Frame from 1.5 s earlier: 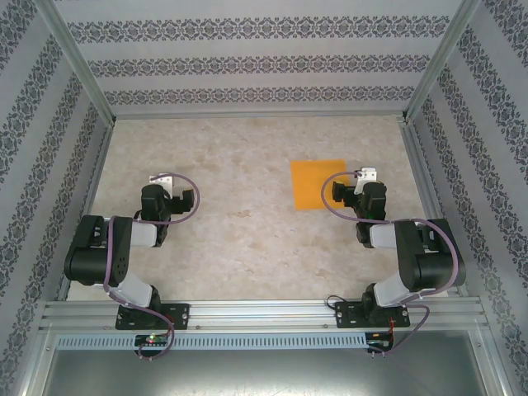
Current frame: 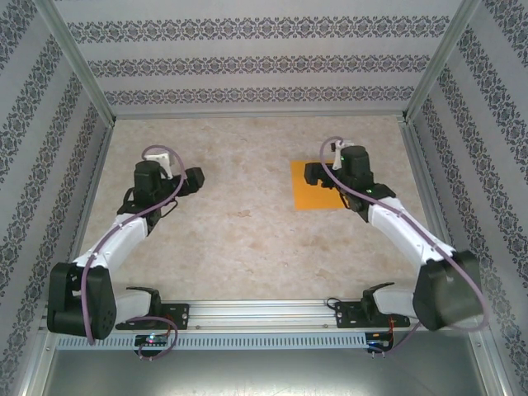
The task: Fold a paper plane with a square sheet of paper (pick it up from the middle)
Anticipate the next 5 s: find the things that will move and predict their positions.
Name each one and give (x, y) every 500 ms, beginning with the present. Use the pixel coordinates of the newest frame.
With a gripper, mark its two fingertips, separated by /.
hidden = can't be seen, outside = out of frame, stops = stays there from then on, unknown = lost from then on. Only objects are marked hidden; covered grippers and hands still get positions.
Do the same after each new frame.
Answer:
orange square paper sheet: (321, 184) (321, 184) (321, 184) (319, 185) (312, 189) (301, 196) (282, 211) (277, 215) stops
robot's left gripper: (174, 176)/(199, 172) (211, 190)/(233, 186) (214, 194)/(236, 189) (211, 199)/(234, 195) (209, 200)/(232, 196) (205, 202)/(229, 199) (193, 219)/(219, 216) (196, 220)/(221, 217) stops
robot's right gripper: (311, 167)/(339, 168) (302, 171)/(329, 173) (308, 178)/(334, 178) (304, 183)/(329, 182) (298, 189)/(320, 188) (282, 200)/(305, 199) (255, 218)/(279, 217) (263, 207)/(289, 206) (266, 215)/(290, 212) (267, 213)/(289, 211) (267, 213)/(282, 210)

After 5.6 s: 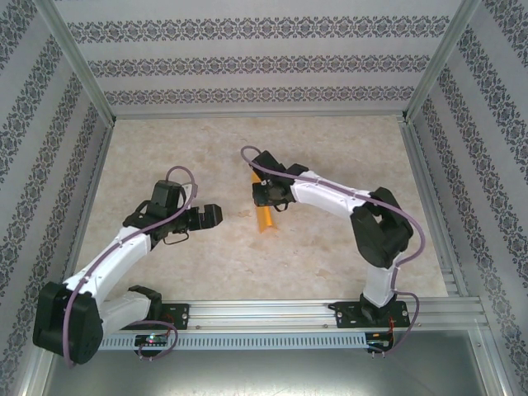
orange square paper sheet: (264, 200) (250, 201) (259, 212) (263, 216) (265, 217) (268, 217) stops
robot's left gripper: (196, 218)/(220, 215) (204, 209)/(224, 205) (236, 215)/(247, 212) (253, 220)/(257, 219) (257, 224)/(260, 224) (260, 222)/(262, 222) (260, 221)/(266, 220) (255, 215)/(262, 215) (250, 215)/(258, 214) stops
robot's right gripper: (260, 199)/(266, 199) (251, 199)/(255, 201) (262, 212)/(267, 214) (266, 213)/(271, 215) (268, 215)/(278, 219) (272, 214)/(284, 216) (275, 216)/(284, 217) stops

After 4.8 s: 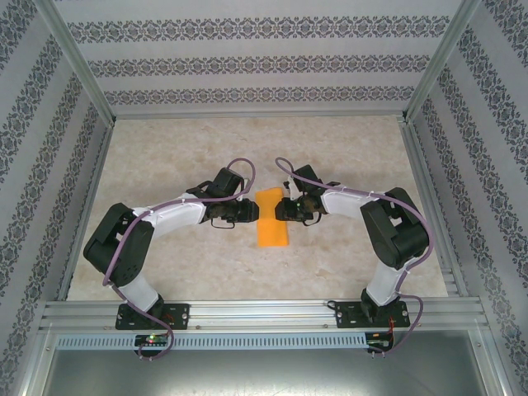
robot's left gripper: (249, 216)/(257, 215) (249, 215)/(256, 215) (249, 215)/(256, 215) (248, 214)/(255, 214) (247, 213)/(254, 212) (255, 214)/(261, 213) (259, 219)/(264, 218) stops

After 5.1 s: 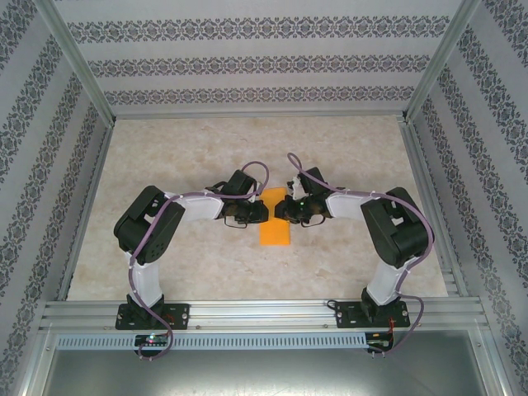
robot's right gripper: (275, 216)/(277, 217) (279, 216)/(281, 217) (282, 214)/(282, 214) (280, 206)/(280, 206) (283, 203)/(283, 203) (290, 196)/(290, 196) (280, 192)/(280, 192) (284, 191)/(284, 191) (292, 186)/(292, 186) (287, 191)/(287, 191) (282, 212)/(282, 212)

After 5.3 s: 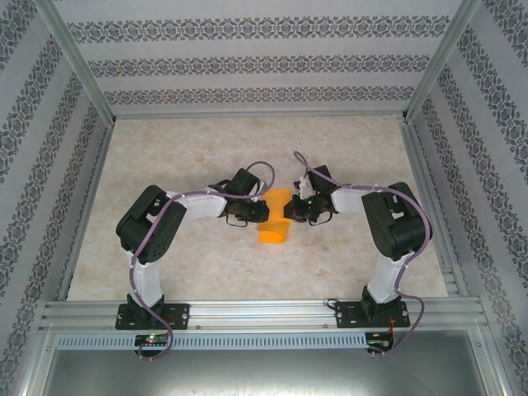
robot's right gripper: (284, 216)/(284, 216) (288, 219)/(288, 219) (281, 220)/(281, 220) (285, 227)/(285, 227) (286, 223)/(286, 223) (277, 228)/(277, 228) (281, 237)/(281, 237) (282, 235)/(282, 235) (274, 241)/(274, 241) (279, 249)/(279, 249) (279, 240)/(279, 240)

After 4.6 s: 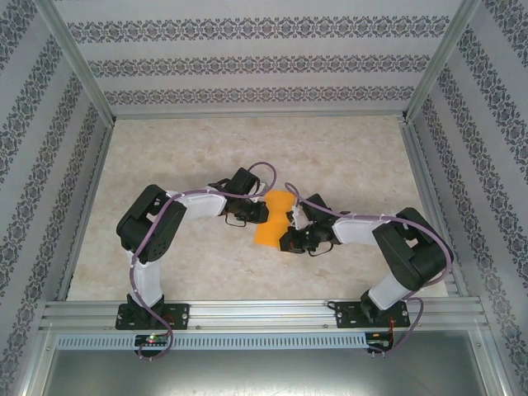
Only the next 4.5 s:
orange square paper sheet: (274, 219) (274, 219) (274, 219) (274, 219) (274, 219) (274, 219) (273, 218) (271, 218) (268, 216) (266, 205)
robot's left gripper: (262, 219)/(265, 219) (262, 219)/(265, 219) (262, 219)/(265, 219) (262, 219)/(265, 219) (262, 219)/(265, 219) (261, 219)/(265, 220) (261, 219)/(265, 220) (261, 220)/(266, 220) (257, 217)/(269, 218) (243, 213)/(258, 212)
robot's right gripper: (280, 250)/(280, 250) (278, 238)/(278, 238) (287, 247)/(287, 247) (291, 220)/(298, 223) (287, 206)/(295, 210) (285, 200)/(293, 204) (278, 200)/(286, 204) (275, 204)/(279, 206) (275, 203)/(275, 203) (272, 185)/(272, 185)

